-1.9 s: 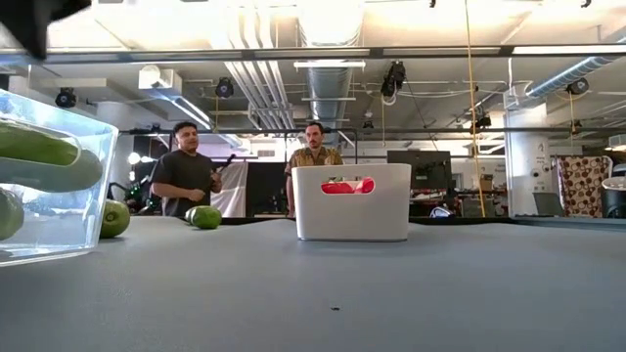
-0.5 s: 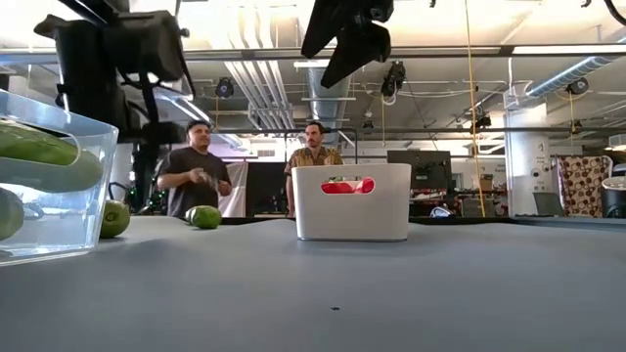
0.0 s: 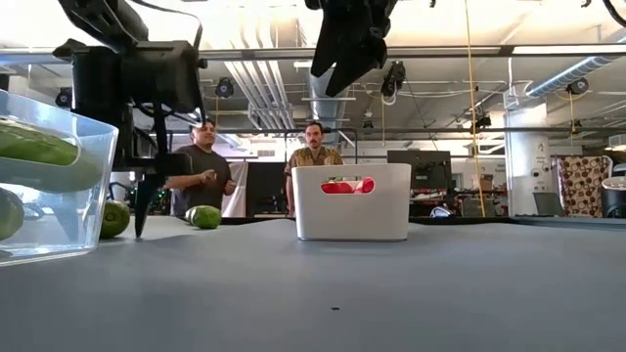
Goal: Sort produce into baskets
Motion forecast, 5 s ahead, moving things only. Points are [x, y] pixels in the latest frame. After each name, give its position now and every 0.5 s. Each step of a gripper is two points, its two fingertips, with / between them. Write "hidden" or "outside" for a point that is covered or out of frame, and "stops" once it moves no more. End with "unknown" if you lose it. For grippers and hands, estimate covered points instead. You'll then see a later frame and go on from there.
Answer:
round green lime: [109, 219] [107, 219] [202, 184] [287, 158] [329, 157] [344, 131] [360, 104] [352, 71] [312, 96] [285, 147] [276, 191]
robot's left gripper: [80, 239]/[138, 236] [89, 238]/[129, 236] [177, 183]/[201, 180] [287, 177]/[302, 174] [320, 195]/[335, 193] [348, 180]/[364, 174] [362, 125]/[375, 116] [359, 83]/[370, 65] [310, 109]/[312, 86] [287, 218]/[292, 216] [282, 252]/[286, 260]
robot's right gripper: [317, 78]/[329, 96] [325, 86]/[334, 103] [344, 82]/[351, 94] [378, 51]/[396, 61] [382, 73]/[405, 79] [419, 73]/[437, 75] [451, 80]/[466, 81] [429, 64]/[433, 78] [400, 8]/[410, 55] [421, 36]/[419, 97] [390, 144]/[391, 158]

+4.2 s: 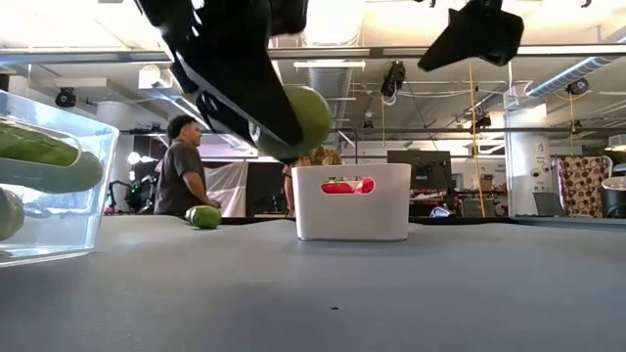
round green lime: [291, 121] [282, 165] [273, 208] [272, 225] [274, 225] [272, 225] [271, 225] [286, 226] [543, 12] hidden hidden
robot's left gripper: [297, 158]/[299, 142] [283, 248]/[287, 255] [277, 241]/[282, 246] [251, 208]/[254, 202] [184, 102]/[186, 75] [173, 49]/[183, 11] [169, 79]/[195, 45] [175, 85]/[202, 53] [170, 87]/[195, 58] [197, 49]/[226, 16] [195, 55]/[221, 26]
robot's right gripper: [414, 7]/[421, 68] [395, 87]/[395, 128] [396, 169]/[394, 175] [352, 149]/[355, 161] [287, 127]/[305, 147] [242, 209]/[269, 213] [262, 227]/[277, 220] [269, 222]/[280, 220] outside/[498, 40] outside outside

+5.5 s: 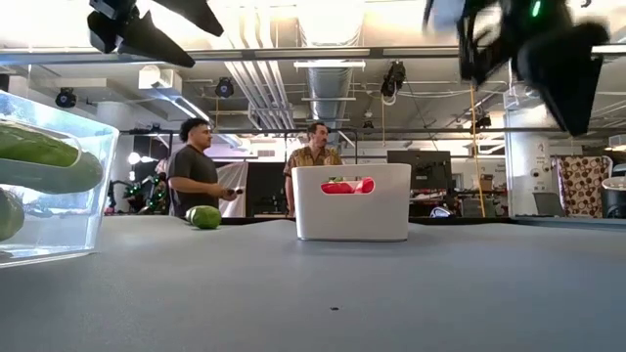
robot's left gripper: [196, 62]/[222, 33] [200, 57]/[223, 15] [201, 54]/[226, 15] [200, 56]/[224, 14] [200, 56]/[223, 14] [199, 57]/[222, 15] [203, 55]/[228, 21] [205, 60]/[224, 18] [214, 90]/[242, 56] [205, 158]/[241, 151] [193, 200]/[230, 201]
robot's right gripper: [589, 128]/[578, 123] outside outside outside outside outside outside outside outside outside/[572, 11] [471, 10]/[480, 39]

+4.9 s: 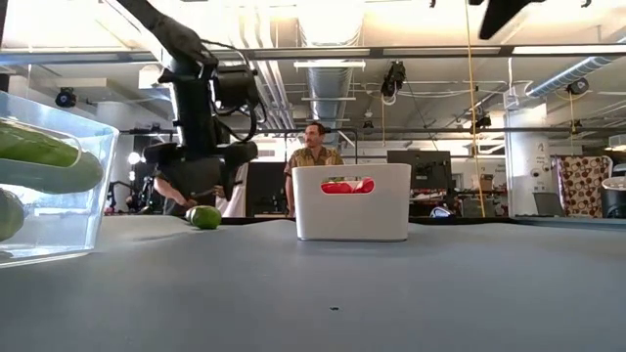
dark green lime: [205, 217] [205, 217] [210, 202] [225, 147] [255, 124] [293, 186] [317, 227] [318, 230] [319, 230] [318, 227] [386, 145]
robot's left gripper: [193, 199]/[230, 199] [194, 218]/[232, 219] [201, 227]/[223, 228] [240, 156]/[256, 151] [247, 113]/[254, 93] [315, 198]/[324, 199] [317, 246]/[333, 261] [251, 181]/[250, 191] [185, 139]/[203, 118] [198, 123]/[221, 98] [158, 137]/[181, 130]
robot's right gripper: [480, 6]/[489, 38] [444, 26]/[450, 45] [439, 37]/[445, 51] [428, 40]/[438, 55] [404, 20]/[408, 48] [521, 30]/[511, 75] [523, 69]/[504, 112] [452, 109]/[435, 132] [319, 180]/[331, 185] [315, 257]/[315, 246] [318, 231]/[326, 231]

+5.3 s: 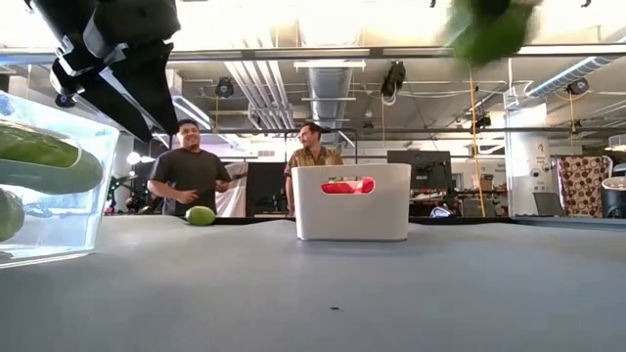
light green lime: [201, 216] [201, 216] [201, 216] [201, 216] [201, 216] [201, 216] [201, 216] [201, 216] [201, 216] [225, 173] [249, 91]
robot's left gripper: [152, 139]/[176, 133] [177, 133]/[207, 126] [181, 138]/[212, 132] [175, 147]/[202, 151] [176, 165]/[207, 168] [185, 200]/[214, 201] [180, 212]/[209, 214] [186, 220]/[215, 221] [194, 222]/[216, 223] [217, 189]/[230, 189] [264, 103]/[275, 96]
robot's right gripper: [458, 56]/[451, 89] outside outside outside outside outside outside/[505, 17] [458, 11]/[466, 37] [447, 15]/[455, 40] [445, 11]/[454, 38] outside/[445, 21]

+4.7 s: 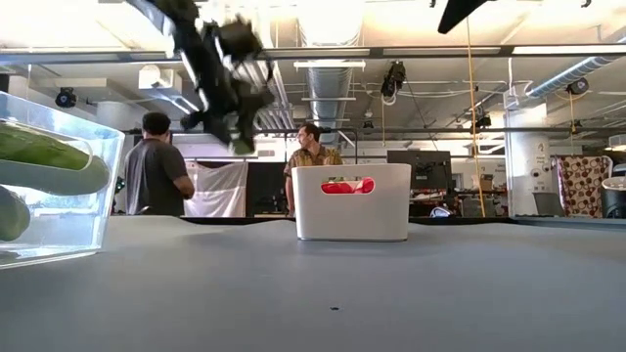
light green lime: [242, 145] [253, 56] [285, 109] [306, 180] [310, 213] [314, 213] [316, 218] [319, 225] [321, 229] stops
robot's left gripper: [240, 156]/[252, 154] [263, 75]/[271, 62] [293, 114]/[304, 100] [311, 194]/[324, 195] [314, 226]/[327, 232] [318, 224]/[331, 231] [319, 225]/[331, 233] [323, 236]/[336, 249] [296, 155]/[304, 160] [178, 64]/[176, 66] [118, 64]/[126, 47]
robot's right gripper: [434, 3]/[443, 34] outside/[461, 8] outside outside outside outside outside outside outside/[465, 20] [328, 124]/[341, 135] [310, 233]/[317, 226]

